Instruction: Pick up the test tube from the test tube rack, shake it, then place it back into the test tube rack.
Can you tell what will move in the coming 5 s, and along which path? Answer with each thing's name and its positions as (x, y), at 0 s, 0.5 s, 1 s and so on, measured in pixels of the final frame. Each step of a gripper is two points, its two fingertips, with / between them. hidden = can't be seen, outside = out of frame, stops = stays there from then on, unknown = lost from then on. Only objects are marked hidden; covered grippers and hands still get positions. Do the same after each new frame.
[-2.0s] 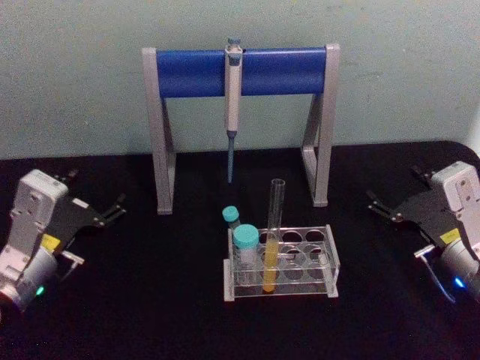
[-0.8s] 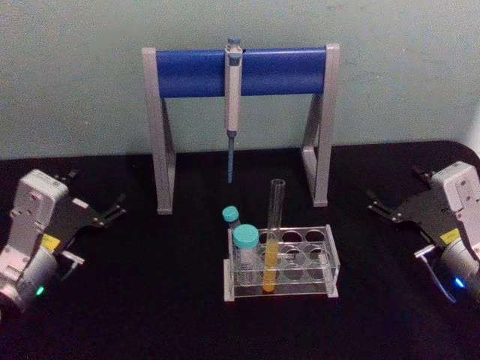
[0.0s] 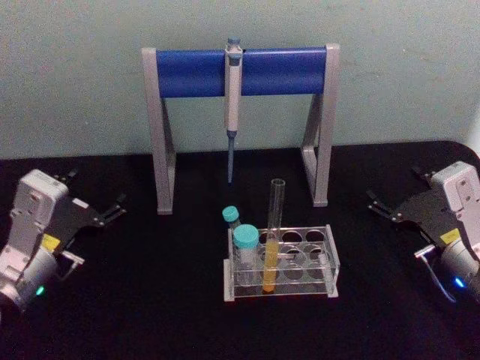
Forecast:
robot's right gripper: (372, 192)/(415, 169) (372, 192)/(415, 169) (367, 203)/(410, 179) (334, 226)/(372, 203) (292, 228)/(324, 205) (263, 224)/(292, 200) (255, 217)/(284, 196) (254, 217)/(283, 196) (256, 215)/(280, 197) (264, 209)/(274, 202) (266, 208)/(273, 203)

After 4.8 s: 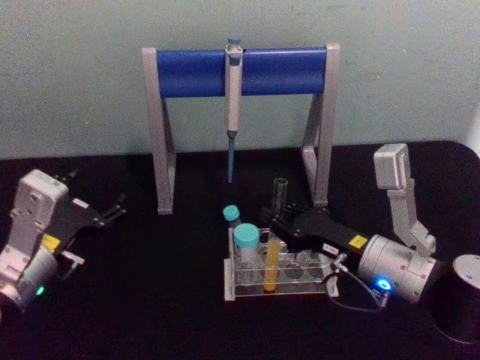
glass test tube with orange liquid: (275, 235) (273, 235) (271, 236) (277, 208) (282, 180) (292, 162) (302, 170) (302, 182) (303, 168) (305, 169) (293, 186)
robot's right gripper: (266, 208)/(273, 203) (264, 210)/(270, 204) (260, 215)/(267, 207) (268, 195)/(275, 186) (273, 154)/(281, 146) (278, 140)/(286, 132) (301, 148)/(310, 141) (278, 161)/(285, 154) (284, 137)/(293, 130) (303, 145)/(312, 137) (281, 165)/(289, 157)

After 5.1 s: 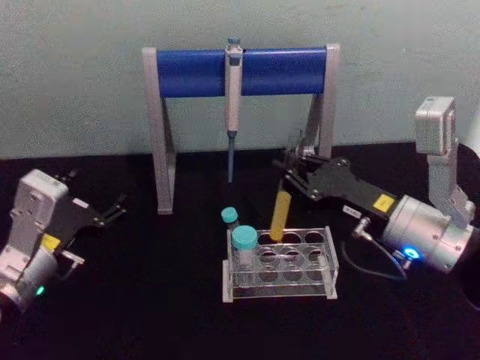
glass test tube with orange liquid: (287, 187) (294, 160) (311, 164) (300, 185) (291, 165) (298, 158) (298, 160) (294, 168) (285, 188) (279, 207) (275, 217)
robot's right gripper: (277, 161)/(285, 153) (287, 138)/(295, 131) (302, 143)/(311, 136) (284, 169)/(292, 161) (286, 136)/(295, 130) (290, 135)/(299, 129) (291, 136)/(299, 130) (288, 143)/(296, 137) (276, 165)/(284, 157) (270, 186)/(277, 178) (265, 194)/(272, 186)

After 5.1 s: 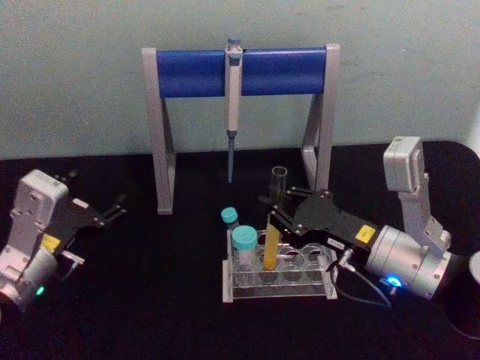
glass test tube with orange liquid: (275, 218) (271, 230) (271, 240) (270, 241) (265, 237) stops
robot's right gripper: (263, 197)/(271, 189) (260, 209)/(267, 201) (259, 219)/(266, 211) (259, 221)/(266, 213) (254, 224)/(268, 209) (247, 232)/(275, 202) (247, 231)/(276, 198) (281, 169)/(318, 139) (343, 160)/(388, 138) (353, 199)/(398, 186) (345, 225)/(387, 214)

